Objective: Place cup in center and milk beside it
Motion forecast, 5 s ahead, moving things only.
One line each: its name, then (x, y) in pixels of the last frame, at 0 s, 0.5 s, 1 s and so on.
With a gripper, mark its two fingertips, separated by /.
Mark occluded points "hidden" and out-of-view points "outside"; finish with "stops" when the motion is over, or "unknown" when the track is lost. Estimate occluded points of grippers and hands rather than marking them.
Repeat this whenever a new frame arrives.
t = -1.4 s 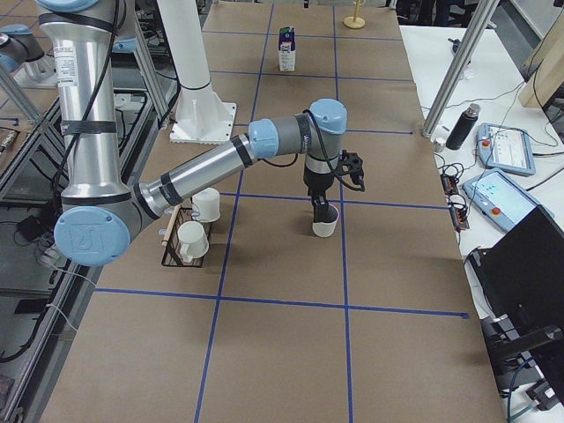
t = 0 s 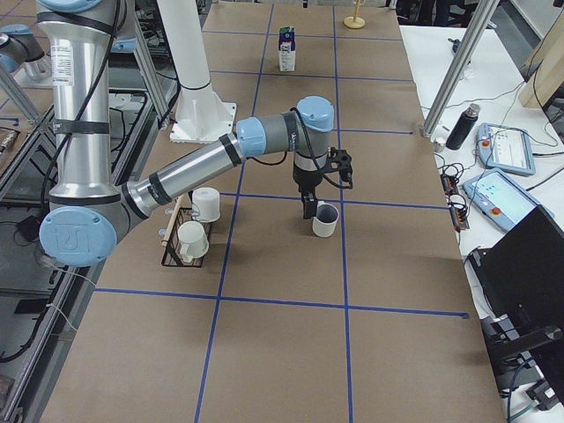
white mug: (324, 221) (324, 221) (324, 221) (324, 221) (324, 221) (322, 220) (329, 197) (335, 157) (342, 116) (340, 118) (338, 120)
robot's right gripper: (302, 192)/(307, 217) (302, 197)/(309, 220) (320, 211)/(326, 234) (321, 216)/(325, 239) (319, 220)/(323, 242) (321, 227)/(323, 236) (334, 202)/(334, 203) (336, 146)/(336, 147) (343, 117)/(343, 118) (339, 119)/(339, 119) (336, 117)/(335, 125)

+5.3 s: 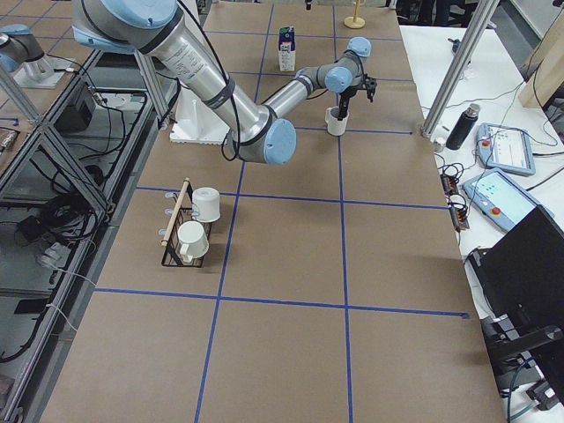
blue and white milk carton: (286, 49) (286, 49) (286, 49) (286, 49) (286, 49) (286, 49) (290, 48) (305, 59) (326, 76) (344, 91) (345, 95)
robot's left gripper: (309, 1)/(309, 7) (299, 11)/(300, 19) (291, 20)/(293, 29) (292, 25)/(293, 34) (291, 31)/(292, 40) (288, 35)/(288, 44) (290, 34)/(291, 39) (304, 35)/(305, 39) (332, 45)/(333, 51) (345, 73)/(346, 79) (346, 80)/(346, 87)
robot's right gripper: (339, 108)/(338, 122) (344, 110)/(340, 128) (336, 116)/(332, 135) (332, 124)/(328, 143) (332, 133)/(327, 153) (329, 140)/(325, 160) (329, 141)/(325, 161) (324, 146)/(319, 167) (317, 156)/(313, 177) stops

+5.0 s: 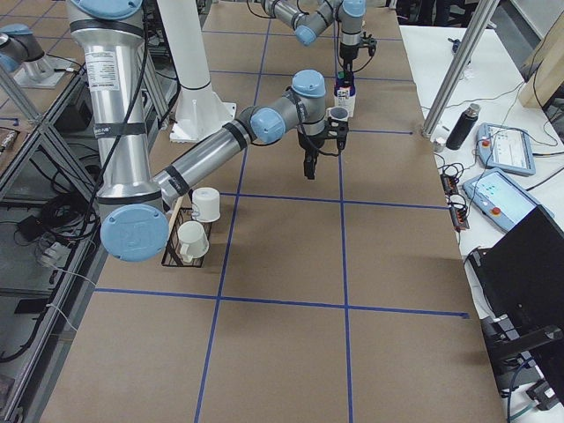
robot's left gripper: (346, 80)/(346, 86) (346, 73)/(346, 83) (333, 36)/(334, 45) (320, 7)/(318, 17) outside/(312, 6) stops
robot's right gripper: (315, 157)/(311, 178) (315, 157)/(311, 179) (318, 160)/(314, 181) (318, 170)/(318, 192) (309, 179)/(310, 203) (303, 178)/(305, 202) (303, 176)/(304, 200) stops

